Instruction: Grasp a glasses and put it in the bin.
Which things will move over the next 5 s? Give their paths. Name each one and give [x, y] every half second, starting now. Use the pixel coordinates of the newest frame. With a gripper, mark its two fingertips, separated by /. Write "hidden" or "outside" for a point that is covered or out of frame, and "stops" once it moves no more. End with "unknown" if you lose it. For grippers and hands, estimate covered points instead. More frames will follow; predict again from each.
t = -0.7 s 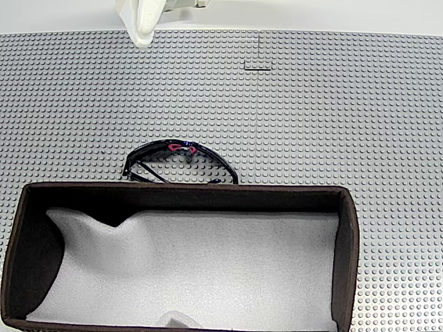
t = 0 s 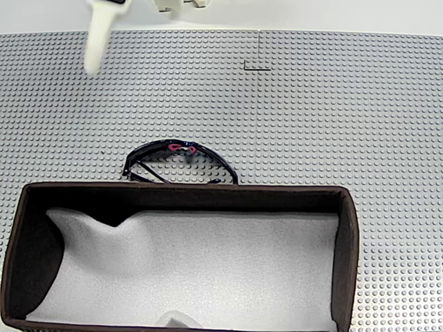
black and pink sunglasses: [181, 163] [181, 163] [181, 163] [181, 163] [183, 150] [165, 89] [161, 67] [173, 122] [174, 185] [168, 223] [178, 263]
white robot gripper: [91, 73]/[94, 71] [136, 103]/[131, 94] [156, 128]/[147, 118] [160, 146]/[150, 136] [153, 147]/[148, 139] [127, 86]/[128, 81] [114, 68]/[118, 65] [122, 126]/[125, 124] [131, 174]/[133, 170] [140, 185]/[140, 179] [139, 189]/[140, 177]

